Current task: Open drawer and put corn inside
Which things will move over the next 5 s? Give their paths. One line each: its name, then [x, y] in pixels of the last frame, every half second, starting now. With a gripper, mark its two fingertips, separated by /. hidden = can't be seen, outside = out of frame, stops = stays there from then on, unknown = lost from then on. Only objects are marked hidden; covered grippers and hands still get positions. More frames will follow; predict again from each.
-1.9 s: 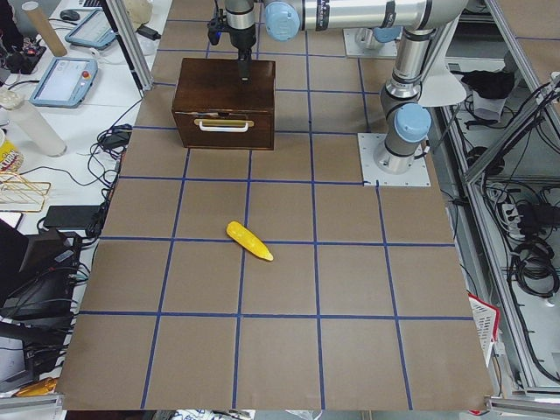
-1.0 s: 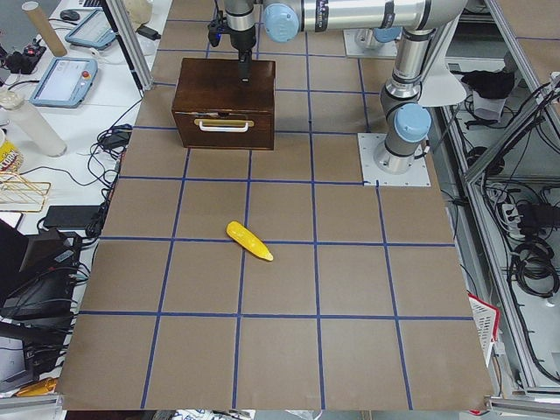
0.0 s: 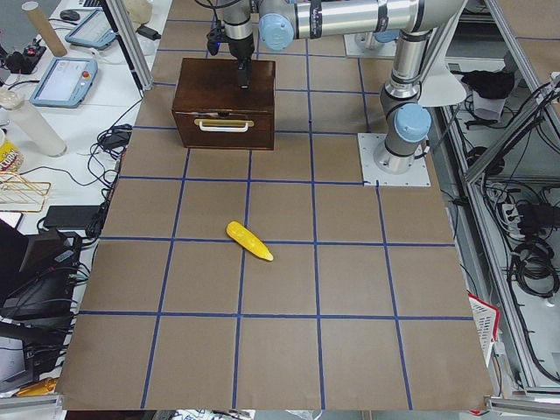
robot's left gripper: [246, 92]/[248, 74] [246, 90]/[248, 72] [246, 88]/[248, 71] [246, 88]/[248, 70] [246, 90]/[248, 72] [244, 94]/[245, 76] [241, 102]/[241, 83] [237, 118]/[239, 98] [236, 125]/[239, 105] [230, 133]/[233, 113] [227, 137]/[230, 117]

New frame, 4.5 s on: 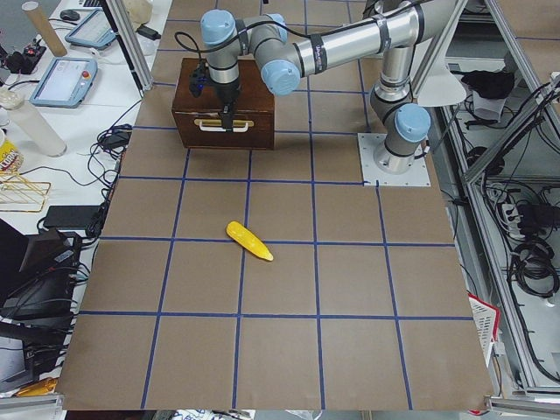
robot's left gripper: [230, 133]/[233, 113] [227, 137]/[230, 117] [224, 137]/[227, 117] [223, 148]/[226, 126] [215, 154]/[218, 131] [210, 154]/[215, 130] [210, 151]/[214, 128] [211, 148]/[216, 124] [213, 150]/[217, 127] [217, 151]/[220, 127] [220, 153]/[223, 130]

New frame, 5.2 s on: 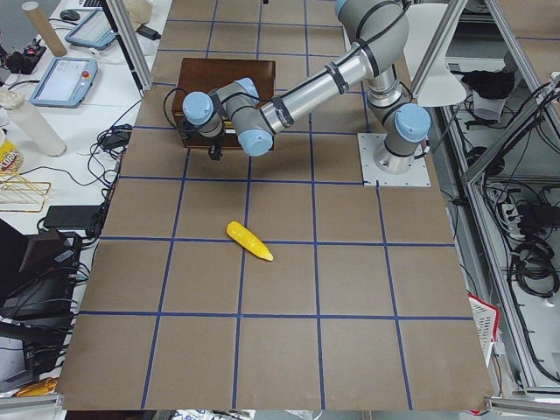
wooden drawer with white handle: [224, 123] [223, 125] [223, 127] [223, 130] [223, 132] [222, 134] [222, 136] [222, 137] [221, 138] stops
robot's left gripper: [220, 155]/[223, 132] [219, 159]/[223, 136] [218, 162]/[222, 139] [218, 166]/[222, 143] [218, 169]/[223, 146] [218, 172]/[223, 149] [216, 173]/[221, 150] [215, 175]/[221, 151] [215, 177]/[221, 154] [215, 183]/[222, 159] [215, 184]/[222, 160]

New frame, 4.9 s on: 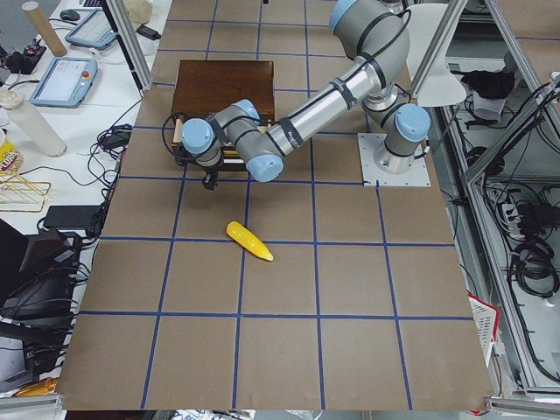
yellow corn cob: [249, 241] [249, 241] [249, 241] [249, 241] [249, 241] [249, 241] [249, 241] [249, 241] [249, 242] [247, 242] [229, 215]
robot's left gripper: [215, 184]/[222, 161] [213, 186]/[220, 163] [212, 187]/[220, 163] [213, 182]/[220, 157] [217, 198]/[226, 173] [227, 222]/[243, 200] [236, 236]/[254, 217] [238, 243]/[257, 225] [239, 247]/[256, 231] [240, 246]/[248, 238] [224, 232]/[232, 223]

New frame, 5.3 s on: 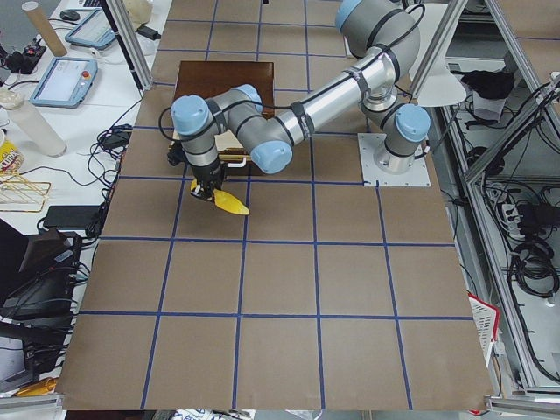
yellow corn cob: [219, 198] [214, 153] [214, 137] [217, 136] [219, 136] [220, 139] stops
robot's left gripper: [213, 204]/[220, 196] [207, 154]/[210, 147] [210, 133]/[211, 126] [217, 137]/[217, 131] [217, 141]/[218, 135] [217, 145]/[218, 135] [213, 147]/[216, 125] [213, 141]/[216, 120] [218, 123]/[222, 103] [225, 94]/[231, 76] [237, 78]/[241, 62]

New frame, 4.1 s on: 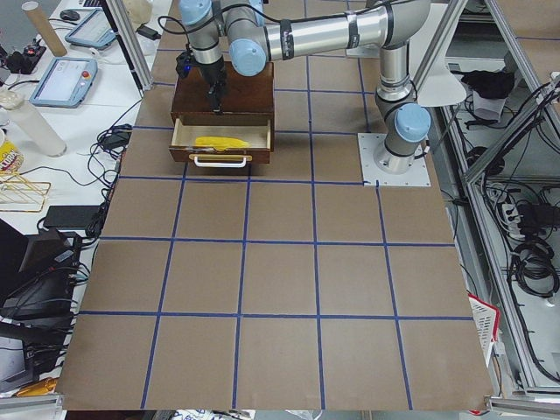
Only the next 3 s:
robot's left gripper: [220, 117]/[224, 98] [228, 90]/[233, 73] [237, 77]/[242, 60] [241, 83]/[244, 65] [246, 86]/[248, 68] [248, 82]/[251, 64] [251, 80]/[254, 62]

